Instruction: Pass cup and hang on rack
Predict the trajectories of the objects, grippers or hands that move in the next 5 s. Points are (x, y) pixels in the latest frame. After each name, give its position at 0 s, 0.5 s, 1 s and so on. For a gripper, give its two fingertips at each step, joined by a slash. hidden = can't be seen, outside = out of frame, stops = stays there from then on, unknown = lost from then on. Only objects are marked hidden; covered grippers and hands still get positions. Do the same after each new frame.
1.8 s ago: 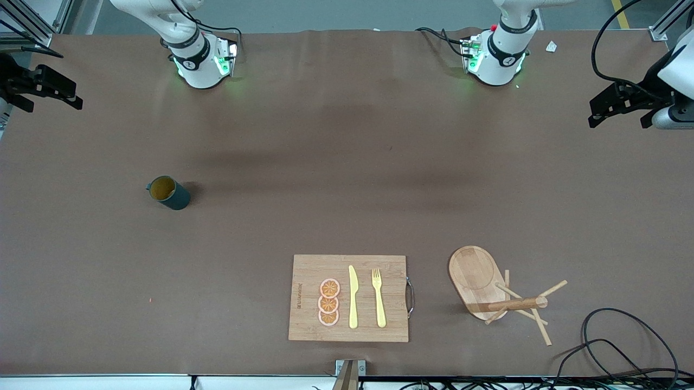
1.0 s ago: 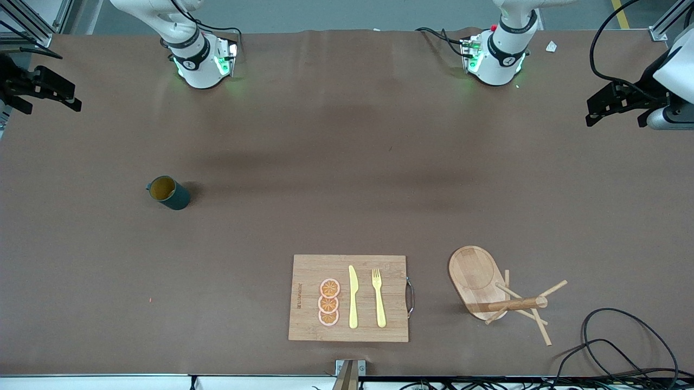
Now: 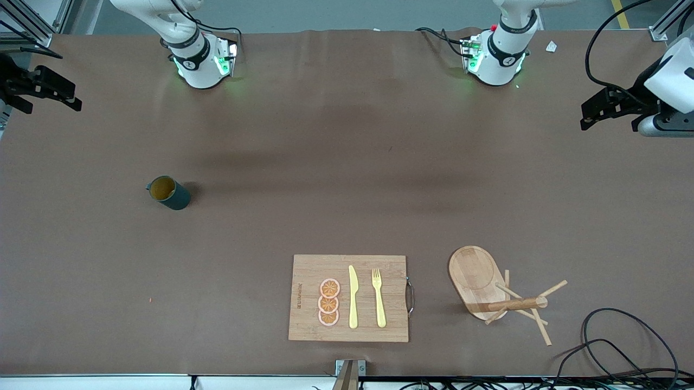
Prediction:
dark teal cup: (169, 193) (169, 193) (169, 193) (169, 193) (169, 193) (169, 193) (169, 193) (169, 193) (169, 193) (178, 191) (222, 185)
robot's left gripper: (583, 127)/(630, 128) (579, 127)/(626, 128) (579, 127)/(626, 129) (581, 127)/(628, 129) (578, 132)/(624, 133) (576, 134)/(622, 136) (574, 137)/(620, 138) stops
robot's right gripper: (33, 109)/(79, 107) (33, 109)/(79, 107) (33, 109)/(79, 106) (36, 108)/(81, 105) (28, 108)/(74, 106) (61, 166)/(100, 166) (115, 201)/(147, 196) (136, 203)/(162, 190) (149, 199)/(168, 189) (159, 195)/(161, 194) (203, 188)/(204, 188)

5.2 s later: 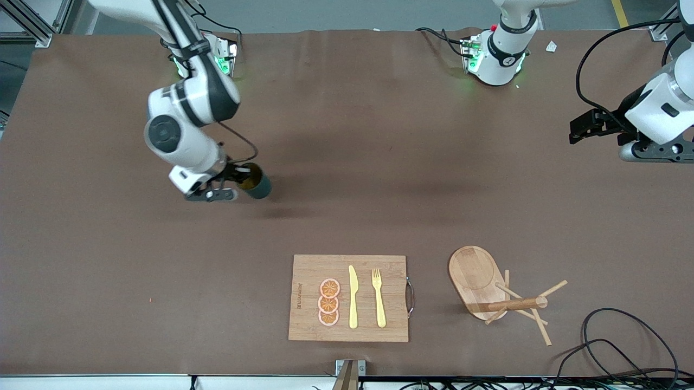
dark teal cup: (253, 181) (318, 171) (347, 174) (354, 179) stops
robot's left gripper: (572, 140)/(616, 142) (572, 141)/(616, 142) (571, 141)/(615, 142) (570, 141)/(614, 143) (566, 144)/(610, 145) (560, 145)/(603, 146) (543, 148)/(585, 145) (536, 148)/(578, 145) (520, 150)/(563, 143) (500, 155)/(542, 146) (477, 175)/(516, 163)
robot's right gripper: (240, 179)/(241, 179) (304, 166)/(306, 166) (336, 169)/(337, 169) (342, 175)/(346, 176) (325, 175)/(351, 179) (252, 175)/(286, 174) (113, 179)/(150, 173) (63, 176)/(103, 173) (53, 177)/(95, 174) (41, 165)/(82, 163) (35, 136)/(78, 135)

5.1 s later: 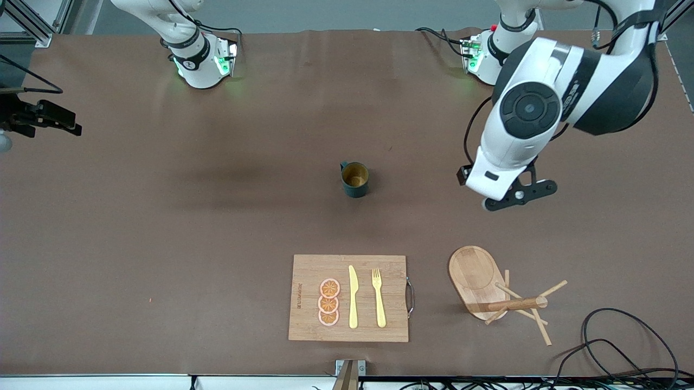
robot's left gripper: (472, 180)/(510, 168) (438, 206)/(476, 197) (399, 213)/(434, 202) (353, 201)/(383, 187) (324, 182)/(350, 167) (323, 166)/(344, 149) (328, 161)/(345, 147) (334, 168)/(347, 157) (334, 171)/(347, 161) (336, 173)/(349, 164) (342, 172)/(350, 165)
robot's right gripper: (35, 133)/(78, 131) (32, 118)/(77, 115) (23, 110)/(69, 109) (16, 110)/(62, 108) (9, 117)/(57, 114) (16, 114)/(64, 110) (28, 118)/(77, 115) (9, 117)/(56, 115) (20, 116)/(66, 113) (27, 112)/(73, 109) (27, 112)/(73, 109)

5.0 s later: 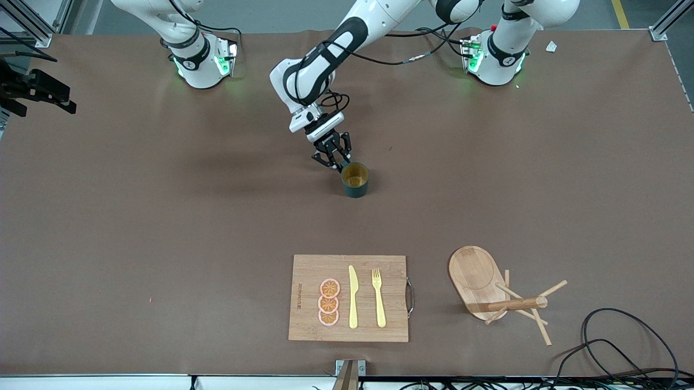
dark teal cup: (355, 180) (355, 180) (360, 184) (371, 191) (394, 196) (417, 202) (437, 208) (455, 214) (473, 220) (472, 248) (481, 267)
robot's left gripper: (342, 172)/(350, 165) (344, 171)/(349, 167) (348, 174)/(352, 170) (357, 184)/(362, 179) (398, 195)/(404, 189) (414, 197)/(419, 190) (445, 187)/(449, 179) (472, 192)/(474, 184) (480, 209)/(483, 201) (476, 241)/(477, 232) (492, 258)/(492, 250)

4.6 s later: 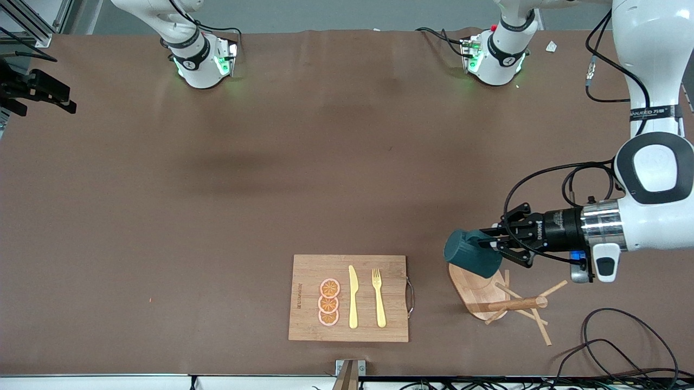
dark teal cup: (473, 252) (484, 271) (490, 276) (497, 284) (500, 286) stops
robot's left gripper: (479, 243)/(480, 235) (491, 261)/(491, 253) (496, 265)/(496, 257) (505, 275)/(504, 267) (508, 278)/(506, 270) (509, 282)/(506, 268) (511, 293)/(506, 257) (509, 274)/(515, 242) (509, 246)/(534, 222) (599, 198)/(647, 188) (602, 149)/(649, 142)

